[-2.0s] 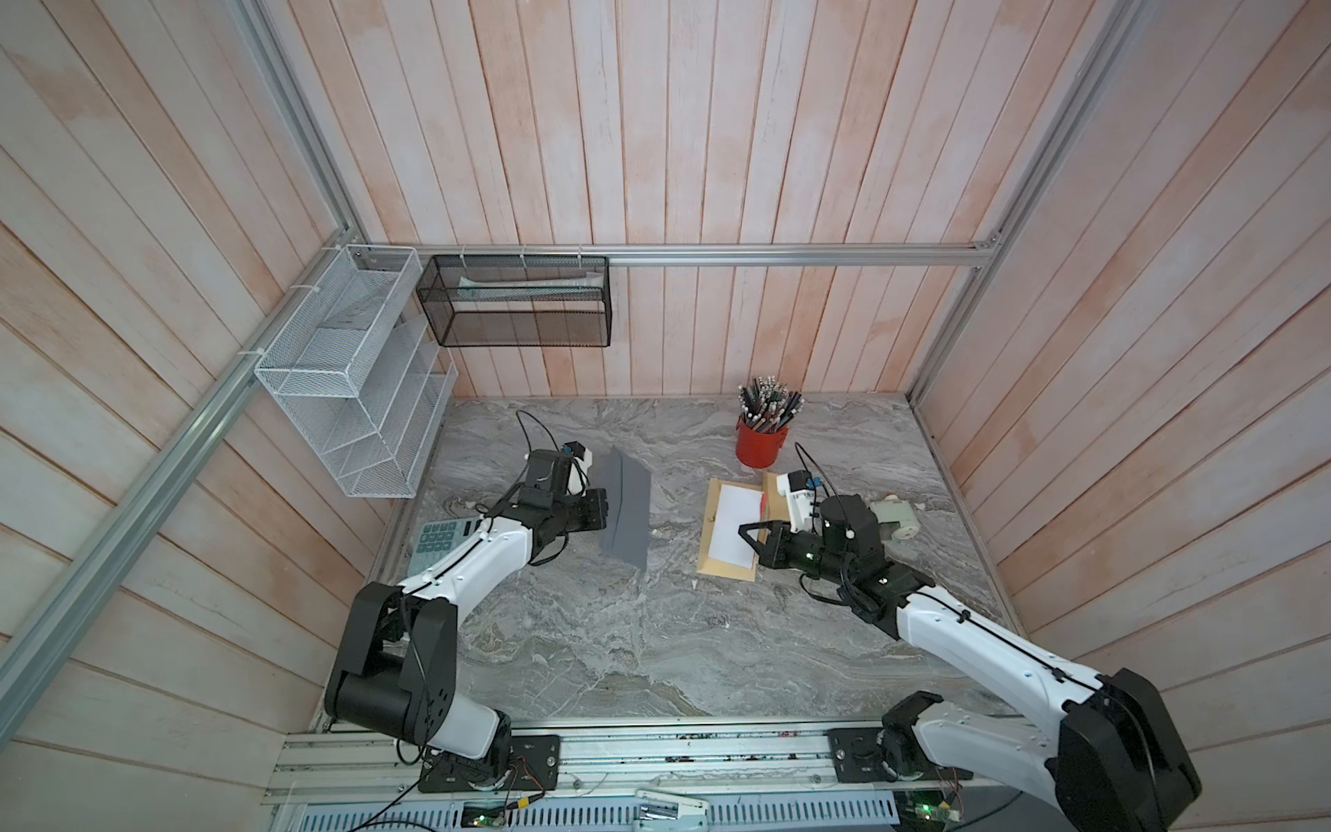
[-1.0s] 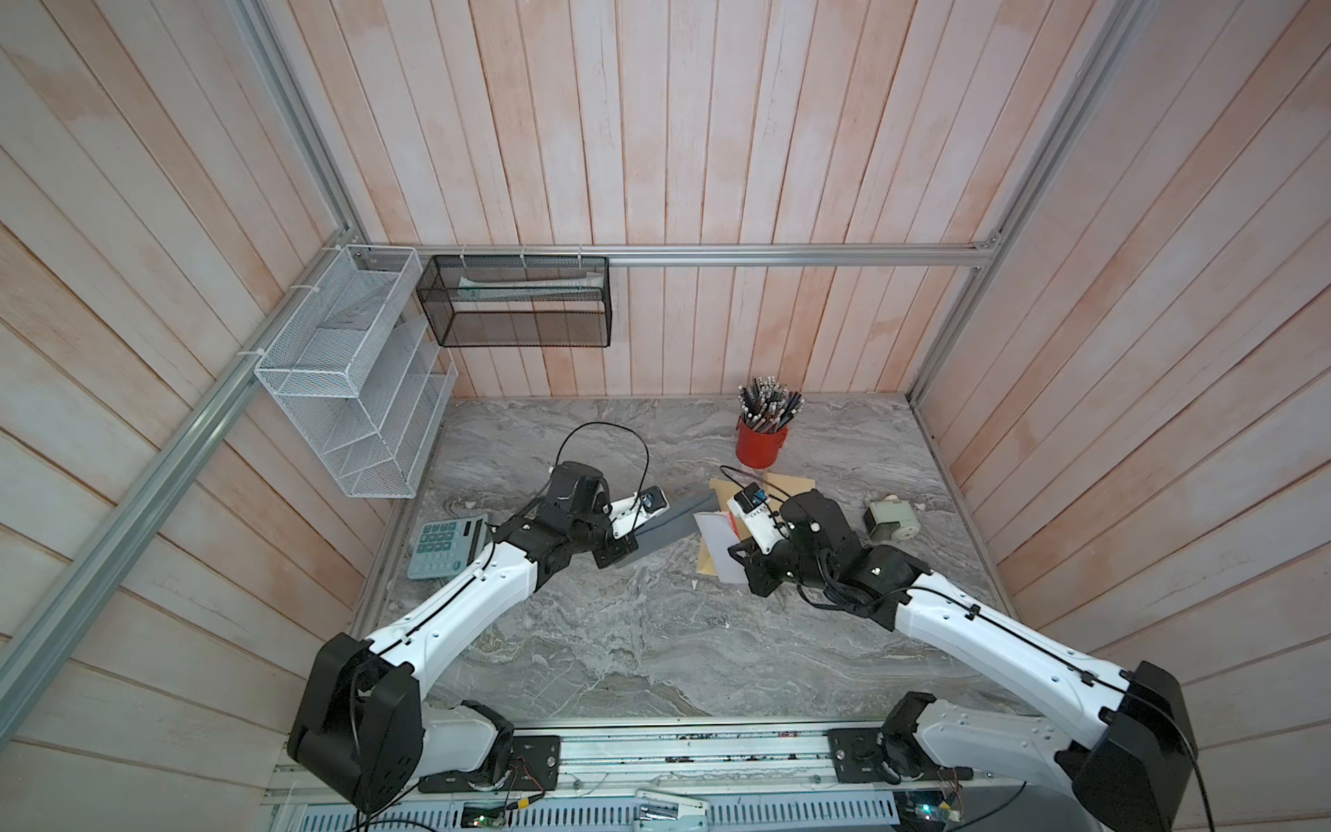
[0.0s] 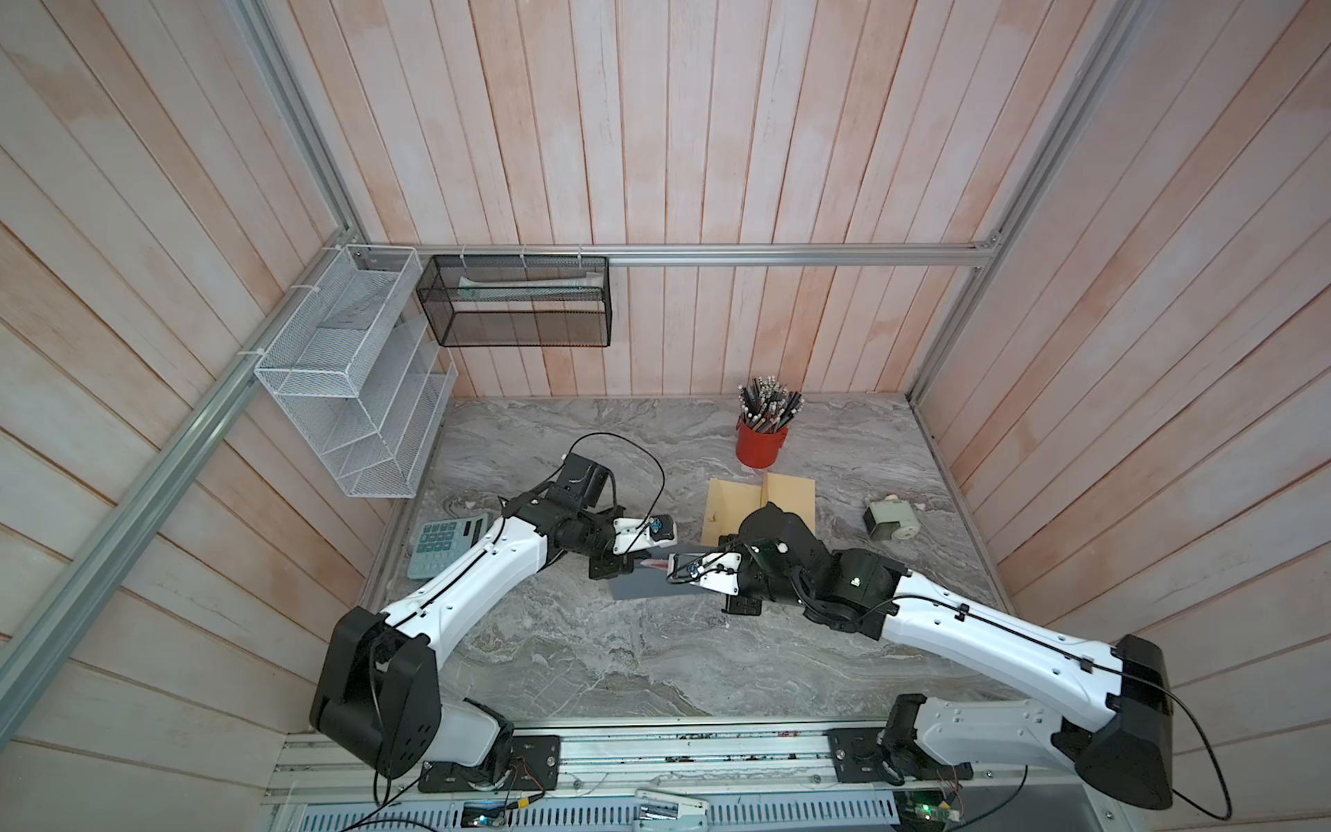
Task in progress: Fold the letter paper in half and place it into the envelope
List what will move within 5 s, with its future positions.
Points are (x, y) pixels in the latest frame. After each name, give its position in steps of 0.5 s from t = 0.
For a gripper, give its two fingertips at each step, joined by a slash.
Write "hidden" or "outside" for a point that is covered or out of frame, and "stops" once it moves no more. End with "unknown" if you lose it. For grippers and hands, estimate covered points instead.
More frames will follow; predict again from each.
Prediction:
grey envelope: (665, 574) (671, 576) (675, 570) (678, 573) (680, 583) (680, 595) stops
white letter paper: (680, 570) (678, 568) (678, 568) (679, 572) (680, 580) (682, 587) (682, 589) (682, 590) (682, 591) (684, 593) (688, 607)
robot's left gripper: (648, 557)/(648, 557) (651, 564)/(651, 564) (652, 566)/(652, 567) (659, 575)/(659, 576) (660, 579)/(660, 580) stops
robot's right gripper: (696, 569)/(696, 569) (690, 567)/(690, 567) (696, 576)/(696, 575) (694, 585)/(694, 584) (697, 594)/(699, 586) (699, 592)/(703, 579) (690, 593)/(691, 590) (684, 595)/(685, 591) (679, 599)/(680, 593) (682, 604)/(690, 584) (682, 630)/(694, 591)

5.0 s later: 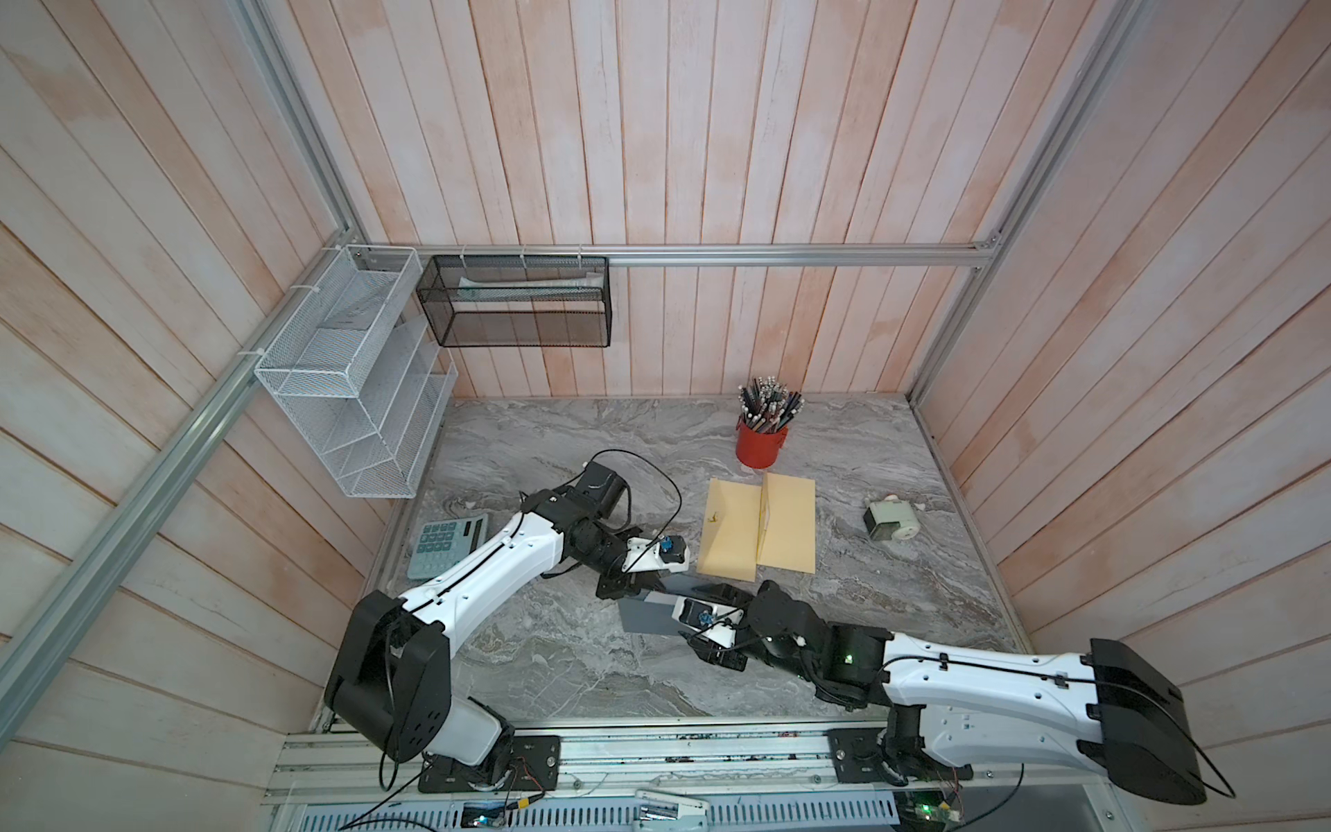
robot's right gripper: (682, 630)/(694, 591) (669, 637)/(680, 598) (664, 630)/(677, 591) (658, 630)/(670, 591) stops

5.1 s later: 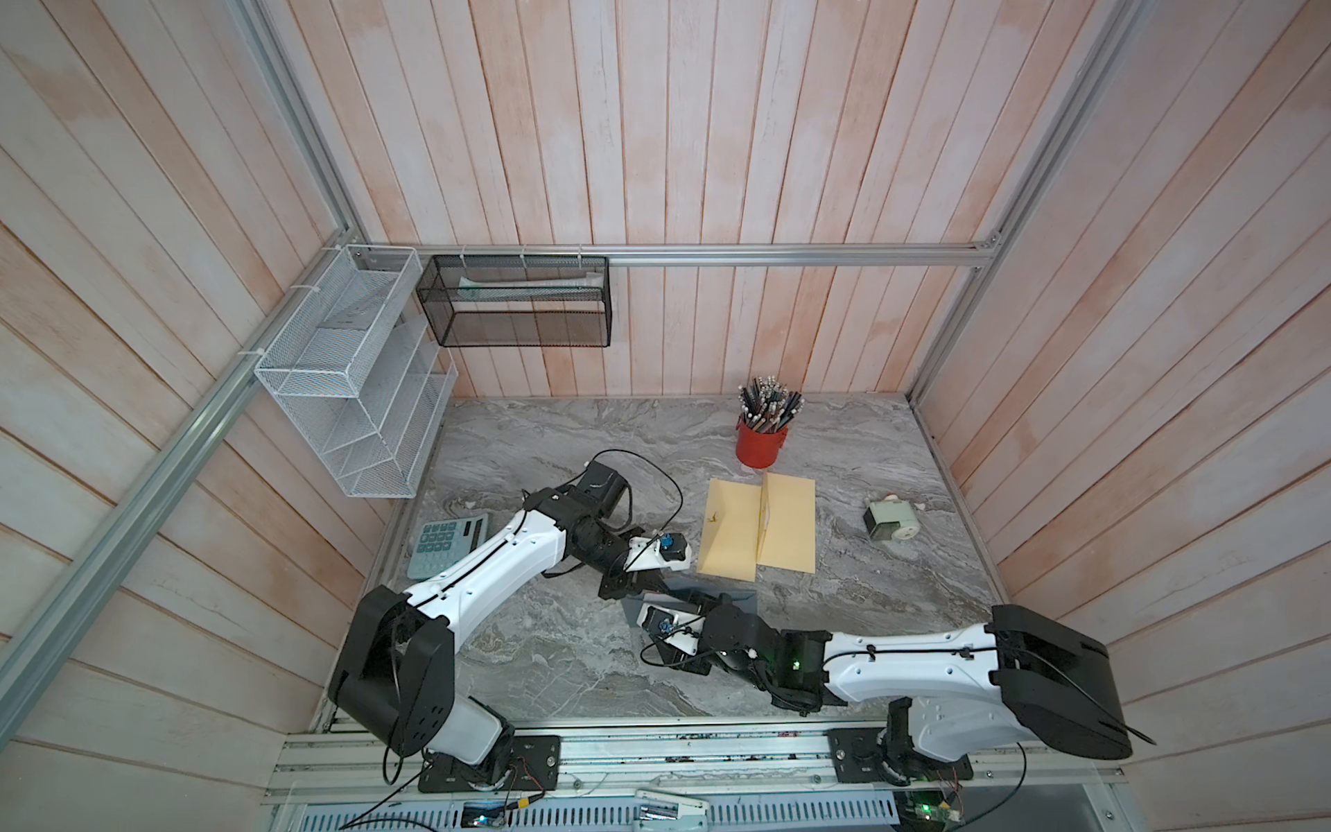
grey envelope: (688, 601) (688, 601) (684, 587) (675, 564) (646, 554) (630, 563) (629, 570) (629, 570) (630, 570) (641, 570) (648, 567)
white letter paper: (684, 609) (684, 608) (680, 593) (673, 570) (646, 562) (632, 570) (634, 576) (637, 576) (641, 576) hidden hidden
robot's left gripper: (667, 591)/(666, 592) (667, 592)/(667, 592) (668, 591)/(668, 592) (659, 559)/(659, 559) (627, 553)/(627, 553) (608, 570)/(609, 569) (607, 578)/(607, 578) (582, 571)/(597, 560) (577, 578)/(586, 570) (611, 587)/(620, 581) (630, 589)/(637, 585)
robot's right gripper: (652, 633)/(667, 593) (648, 633)/(663, 594) (648, 634)/(664, 594) (685, 592)/(712, 553) (688, 551)/(715, 525) (658, 552)/(678, 540) (640, 572)/(651, 566) (648, 578)/(652, 577) stops

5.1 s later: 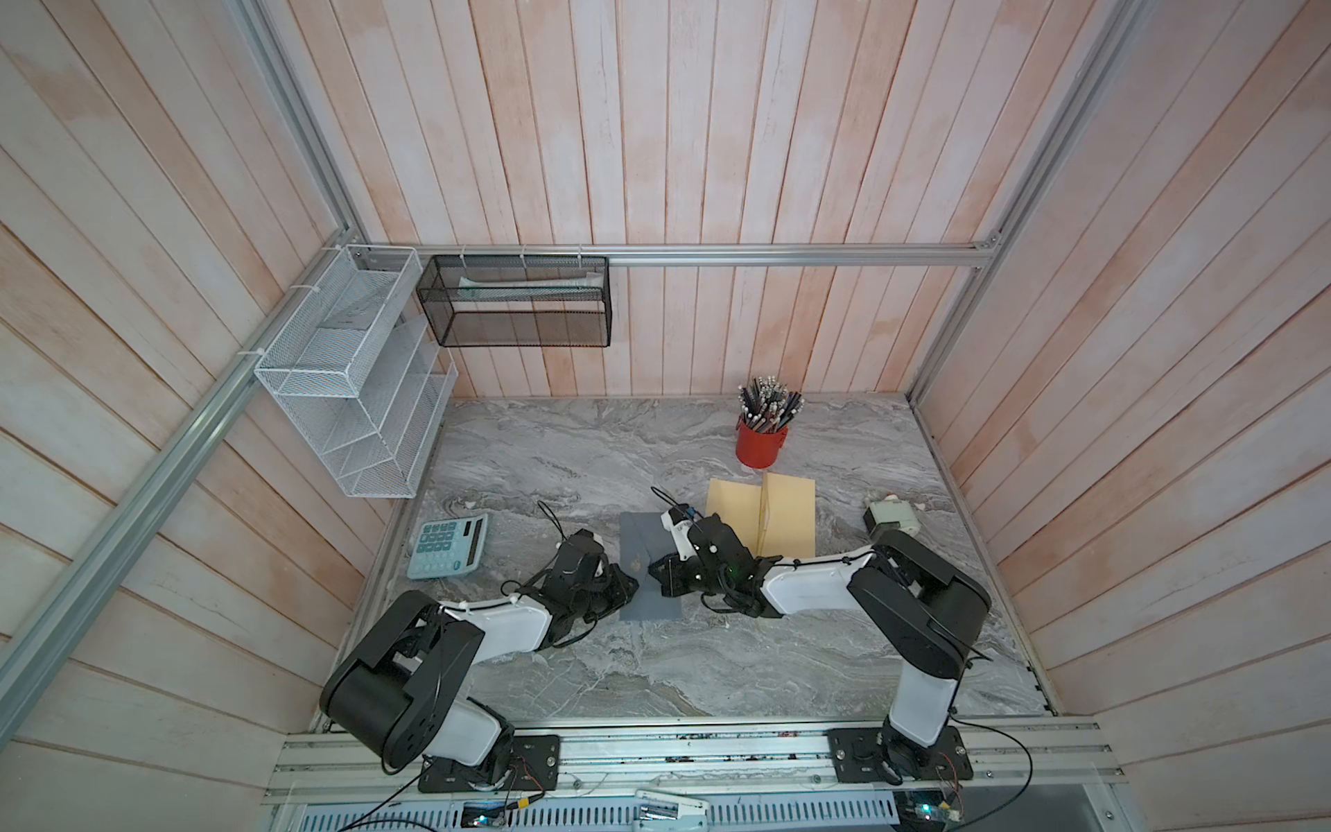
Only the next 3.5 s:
robot's left gripper: (631, 589)/(637, 585) (632, 588)/(638, 585) (635, 588)/(640, 584) (632, 589)/(641, 584) (569, 516)/(607, 512) (480, 542)/(537, 534) (484, 520)/(536, 515) (487, 502)/(539, 499)
robot's right gripper: (649, 570)/(649, 570) (635, 562)/(636, 562) (635, 535)/(635, 535) (626, 492)/(636, 490) (731, 485)/(778, 475) (837, 509)/(891, 513) (846, 512)/(898, 515) (849, 502)/(900, 507)

